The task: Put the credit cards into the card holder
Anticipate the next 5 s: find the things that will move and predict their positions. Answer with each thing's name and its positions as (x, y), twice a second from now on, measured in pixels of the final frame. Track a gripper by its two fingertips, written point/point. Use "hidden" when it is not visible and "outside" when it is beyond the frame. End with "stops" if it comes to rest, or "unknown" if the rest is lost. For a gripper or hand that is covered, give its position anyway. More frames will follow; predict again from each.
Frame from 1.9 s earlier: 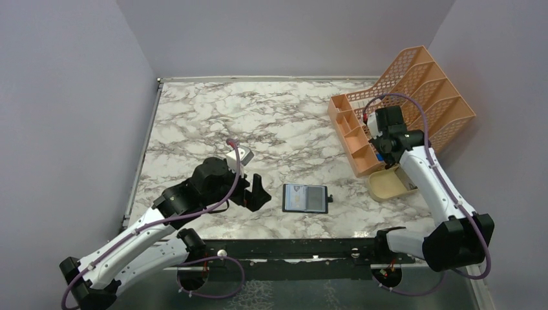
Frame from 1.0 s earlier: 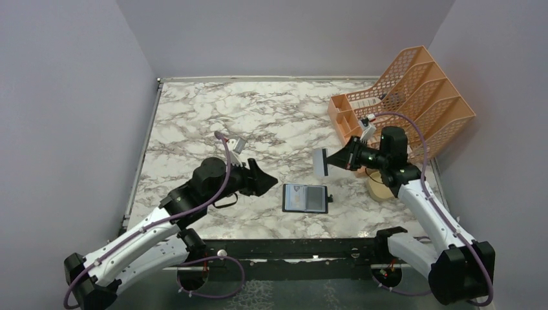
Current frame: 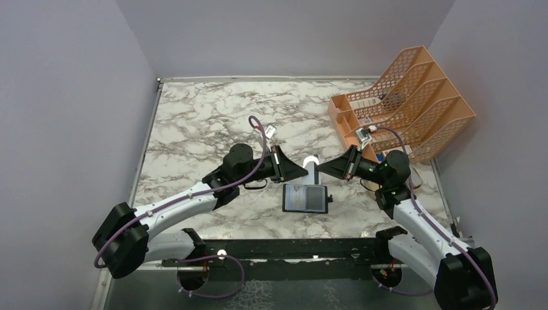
grey credit card with black stripe: (312, 170) (302, 178) (295, 188) (293, 190) (295, 195) (298, 198) (299, 199) (301, 199) (305, 199) stops
robot's left gripper: (307, 171)/(308, 171) (300, 177)/(300, 177) (293, 188)/(293, 188) (292, 189)/(292, 189) (295, 196)/(295, 196) (297, 198)/(297, 198) (298, 199)/(298, 199) (298, 200)/(298, 200) (302, 198)/(302, 198) stops
robot's right gripper: (317, 168)/(317, 168) (317, 166)/(321, 167) (315, 184)/(324, 185) (319, 188)/(328, 188) (322, 192)/(326, 192) (322, 192)/(325, 192) (322, 192)/(325, 192) (322, 193)/(325, 193) (323, 195)/(326, 195) (324, 195)/(327, 195) (324, 196)/(331, 197)

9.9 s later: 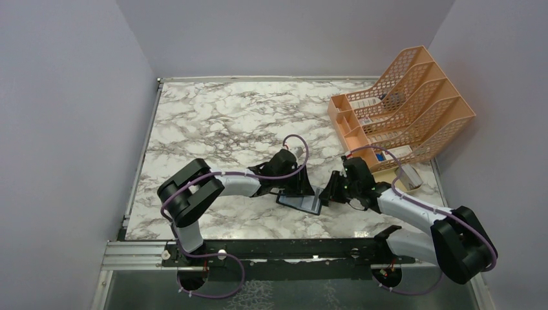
robot's left gripper: (306, 194)/(314, 193) (301, 188)/(311, 188) (277, 181)/(290, 180) (282, 190)/(293, 188) (291, 190)/(299, 188) (294, 189)/(294, 189) (280, 187)/(280, 187) (283, 185)/(287, 185) (295, 185)/(302, 184) (297, 185)/(304, 185) (297, 188)/(300, 188)
robot's right gripper: (320, 196)/(323, 197) (321, 191)/(327, 192) (327, 198)/(333, 199) (329, 200)/(330, 200) (327, 200)/(328, 200) (320, 199)/(321, 199) (308, 194)/(309, 194) (311, 193)/(314, 193) (313, 192)/(316, 192) (313, 190)/(318, 190) (316, 193)/(319, 194)

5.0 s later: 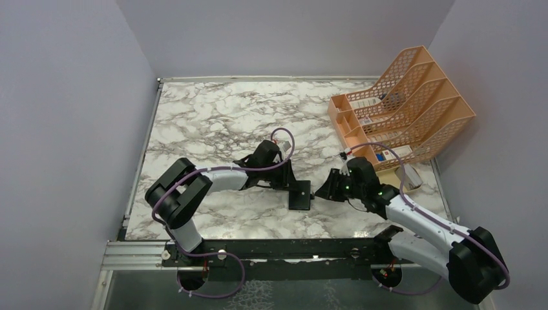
robot's right gripper: (316, 193)/(319, 194) (313, 192)/(318, 193) (310, 191)/(315, 192) (309, 193)/(314, 194) (306, 193)/(309, 194) (310, 192)/(313, 193) (309, 193)/(311, 194) stops

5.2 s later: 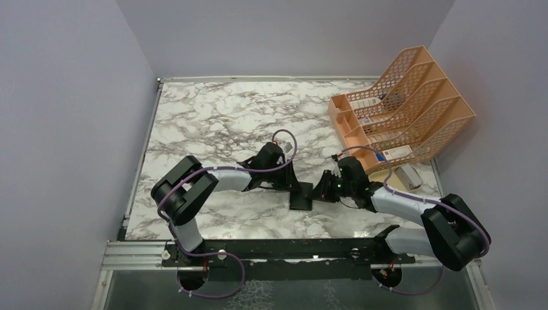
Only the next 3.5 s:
robot's left gripper: (298, 189)/(301, 189) (299, 188)/(302, 188) (300, 188)/(302, 188) (300, 188)/(302, 188) (298, 188)/(300, 188) (284, 189)/(289, 189) (265, 153)/(286, 154) (250, 148)/(272, 152)
robot's right gripper: (308, 196)/(310, 197) (305, 194)/(307, 195) (306, 195)/(307, 195) (306, 195)/(307, 196) (306, 197)/(307, 197) (305, 190)/(308, 190) (311, 163)/(327, 162) (322, 159)/(340, 158)

